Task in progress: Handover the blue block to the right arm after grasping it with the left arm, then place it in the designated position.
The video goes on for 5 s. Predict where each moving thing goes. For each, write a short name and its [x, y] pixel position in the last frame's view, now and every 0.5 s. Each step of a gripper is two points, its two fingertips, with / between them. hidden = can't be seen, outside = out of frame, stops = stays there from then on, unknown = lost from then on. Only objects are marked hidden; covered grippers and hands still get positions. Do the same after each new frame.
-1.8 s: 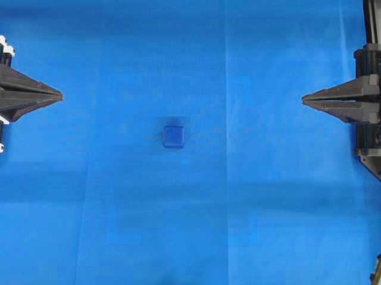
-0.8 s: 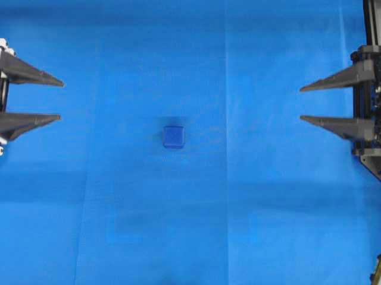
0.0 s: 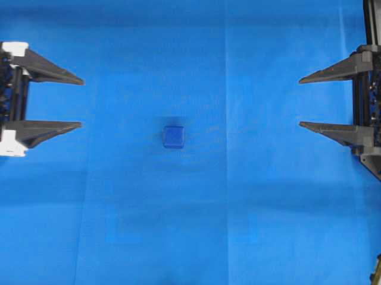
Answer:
left gripper: [84, 83]/[82, 125] [127, 81]/[126, 123] [150, 86]/[149, 126] [171, 90]/[171, 128] [174, 100]/[175, 138] [176, 102]/[177, 138] [177, 102]/[177, 138] [177, 102]/[177, 138] [176, 106]/[176, 141] [174, 117]/[174, 148] [175, 121]/[176, 150]

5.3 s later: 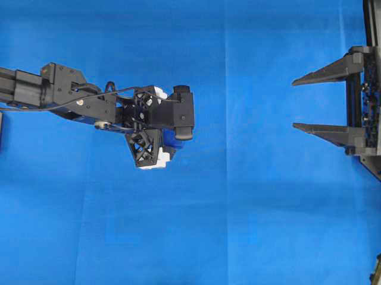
blue block: [174, 137] [174, 137] [174, 137] [172, 134] [173, 126] [167, 117] [167, 117] [168, 117] [168, 116] [166, 111] [164, 103]
left gripper: [176, 123]/[176, 151] [175, 125]/[176, 149] [174, 127]/[174, 147] [172, 123]/[173, 144] [173, 114]/[174, 139] [167, 104]/[169, 131] [167, 103]/[168, 131] [168, 103]/[169, 131] [168, 102]/[170, 130] [165, 95]/[169, 127] [164, 87]/[170, 122]

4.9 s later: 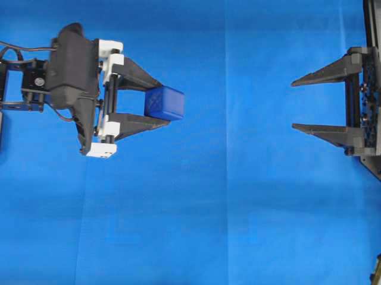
right gripper: [291, 84]/[292, 126] [292, 83]/[292, 125] [295, 83]/[292, 124] [296, 91]/[292, 120] [297, 96]/[291, 117] [298, 95]/[292, 116] [295, 95]/[290, 116] [290, 94]/[285, 115] [230, 97]/[234, 115] [171, 104]/[183, 119] [147, 103]/[163, 118]

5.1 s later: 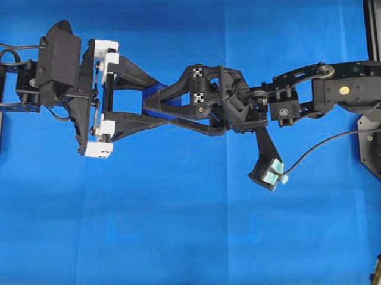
blue block: [162, 102] [161, 102] [161, 102] [161, 100] [183, 102] [219, 96] [223, 99] [228, 103] stops
left gripper: [160, 84]/[168, 121] [159, 84]/[168, 121] [159, 84]/[168, 121] [160, 81]/[167, 131] [149, 87]/[147, 129] [132, 83]/[130, 126] stops
right gripper: [144, 103]/[161, 118] [143, 102]/[161, 117] [142, 102]/[161, 116] [142, 97]/[161, 115] [165, 100]/[185, 117] [203, 94]/[221, 113] [209, 90]/[220, 119] [214, 85]/[218, 124] stops

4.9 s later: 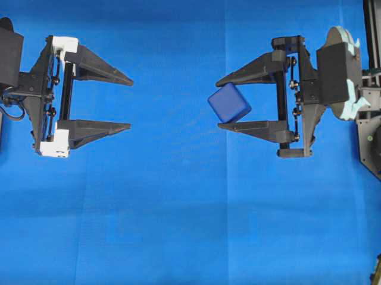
blue block: [229, 103] [235, 105] [240, 106] [246, 108] [247, 110] [237, 118] [215, 128] [188, 136] [171, 141] [170, 142] [181, 137]
right gripper: [215, 84]/[217, 125] [221, 86]/[222, 126] [227, 88]/[227, 126] [234, 91]/[233, 127] [235, 94]/[234, 129] [225, 101]/[225, 137] [204, 113]/[204, 145] [179, 123]/[180, 152] [162, 130]/[164, 157] [161, 131]/[161, 157] [164, 125]/[164, 156]

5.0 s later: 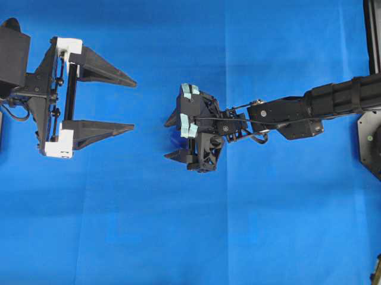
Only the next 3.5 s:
right gripper: [164, 125]/[164, 156] [173, 116]/[173, 151] [198, 94]/[196, 133] [231, 77]/[227, 119] [235, 76]/[232, 118] [242, 80]/[242, 122] [247, 78]/[247, 120] [247, 78]/[248, 120]

